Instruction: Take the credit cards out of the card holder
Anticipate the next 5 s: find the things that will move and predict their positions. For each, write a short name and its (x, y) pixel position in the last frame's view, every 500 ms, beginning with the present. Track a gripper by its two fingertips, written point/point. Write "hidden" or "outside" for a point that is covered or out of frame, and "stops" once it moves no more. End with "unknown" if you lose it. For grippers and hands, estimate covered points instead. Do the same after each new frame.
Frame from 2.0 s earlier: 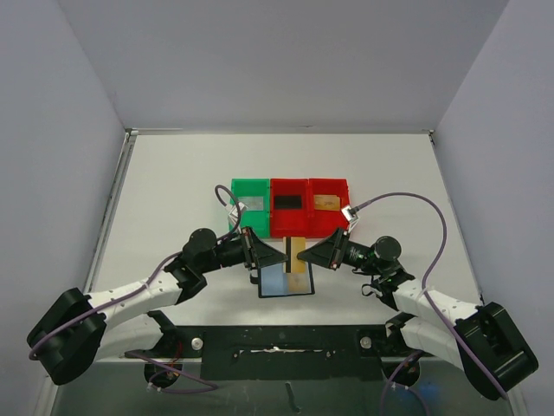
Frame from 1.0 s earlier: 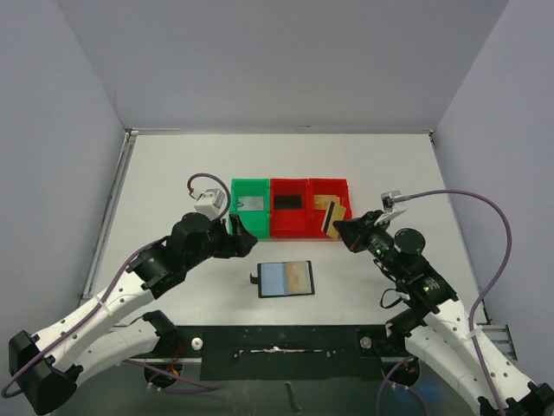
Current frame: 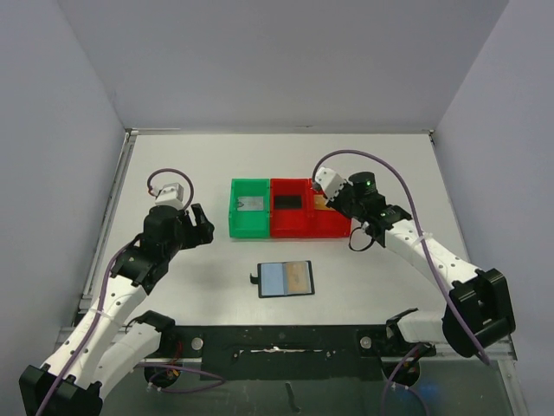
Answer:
robot's right gripper: (338, 198)/(338, 198) (330, 195)/(330, 195) (328, 194)/(328, 194) (327, 196)/(328, 195) (327, 200)/(328, 198) (328, 205)/(329, 201) (325, 191)/(325, 191) (320, 206)/(320, 206) (325, 215)/(326, 215) (327, 208)/(330, 208) (326, 205)/(329, 205)

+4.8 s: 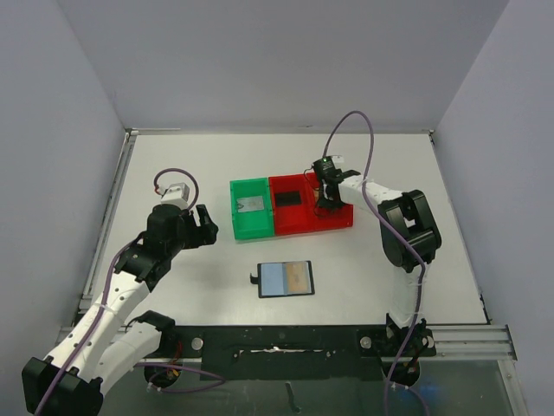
robot's right gripper: (326, 206)/(329, 206) (326, 203)/(330, 203) (324, 196)/(326, 196) (323, 196)/(326, 196) (324, 199)/(326, 199) (323, 198)/(326, 199) (322, 196)/(325, 196) (322, 201)/(325, 201) (322, 201)/(325, 201) (320, 195)/(323, 195) (318, 193)/(324, 194)

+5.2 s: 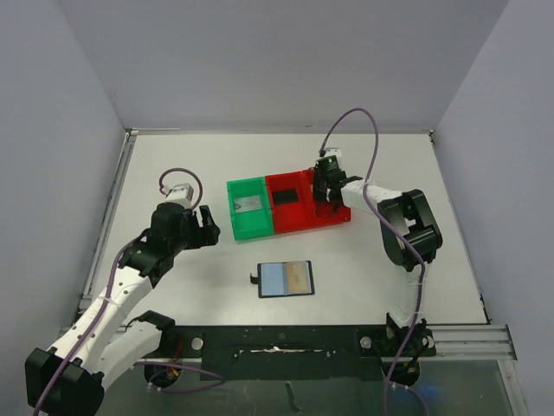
robot's left gripper: (198, 232)/(219, 229) (198, 232)/(219, 230) (200, 232)/(220, 230) (208, 234)/(228, 233) (257, 258)/(273, 261) (266, 277)/(282, 276) (264, 281)/(276, 280) (266, 284)/(271, 284) stops
robot's right gripper: (317, 194)/(324, 194) (320, 195)/(329, 195) (318, 213)/(325, 213) (323, 203)/(336, 203) (319, 236)/(331, 239) (297, 259)/(307, 264) (294, 265)/(302, 270) (295, 268)/(304, 272) (295, 269)/(302, 272) (291, 269)/(298, 272) (296, 270)/(304, 274)

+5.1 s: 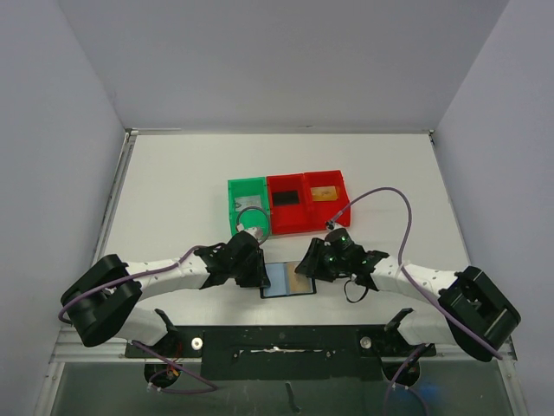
gold card with black stripe: (299, 277) (297, 276) (296, 276) (296, 276) (296, 276) (296, 275) (295, 274) (295, 274) (294, 274) (290, 274) (280, 276)
robot's left gripper: (266, 285)/(270, 284) (266, 285)/(270, 284) (266, 285)/(270, 284) (266, 285)/(269, 285) (266, 285)/(269, 285) (266, 285)/(269, 285) (266, 285)/(269, 285) (266, 285)/(269, 285) (266, 285)/(269, 285) (265, 285)/(269, 284) (254, 281)/(260, 279)
robot's right gripper: (296, 271)/(304, 274) (293, 268)/(303, 272) (293, 270)/(303, 273) (296, 271)/(299, 271) (294, 270)/(302, 272) (295, 273)/(304, 275) (291, 272)/(304, 274) (294, 274)/(302, 274) (294, 274)/(299, 274) (284, 269)/(291, 270) (266, 270)/(273, 272)

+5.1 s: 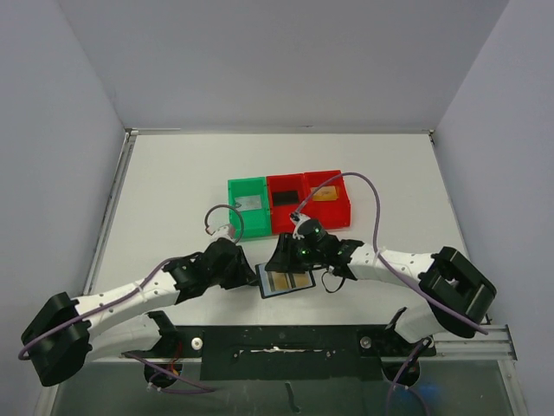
gold card with black stripe: (277, 277) (277, 277) (277, 277) (276, 277) (274, 278) (278, 279) (283, 278) (289, 277) stops
robot's left gripper: (250, 279)/(256, 277) (261, 276)/(269, 274) (266, 281)/(271, 279) (262, 279)/(265, 278) (262, 280)/(265, 279) (260, 279)/(267, 278) (263, 279)/(270, 278) (262, 278)/(269, 278) (259, 272)/(269, 271) (280, 277)/(283, 276) (276, 281)/(276, 281)
robot's right gripper: (266, 267)/(274, 269) (283, 264)/(291, 267) (280, 272)/(286, 274) (279, 274)/(283, 275) (280, 275)/(280, 275) (284, 277)/(284, 277) (288, 275)/(288, 275) (296, 276)/(296, 276) (298, 275)/(298, 275) (296, 275)/(296, 275) (293, 274)/(294, 274)

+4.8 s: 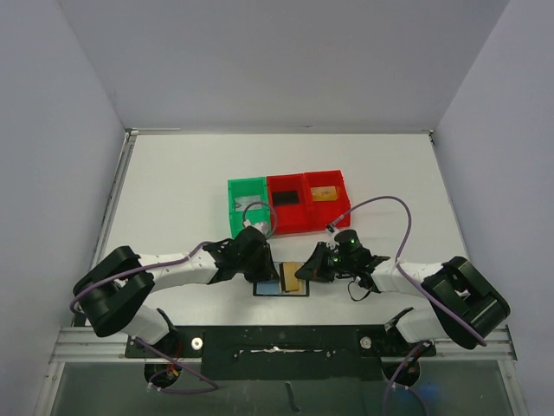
gold card with black stripe: (290, 276) (288, 276) (287, 276) (293, 273) (318, 239) (334, 207) (330, 206) (326, 206) stops
robot's left gripper: (277, 279)/(279, 279) (276, 281)/(276, 281) (276, 280)/(276, 280) (273, 280)/(274, 280) (265, 267)/(271, 266) (219, 236)/(237, 232) (199, 237)/(222, 235) stops
robot's right gripper: (295, 274)/(295, 274) (290, 273)/(291, 274) (289, 274)/(289, 274) (296, 272)/(296, 272) (317, 244)/(317, 244) (337, 200)/(337, 200) (328, 205)/(328, 205) (328, 207)/(328, 207) (327, 199)/(327, 199) (322, 207)/(322, 207) (327, 193)/(327, 193)

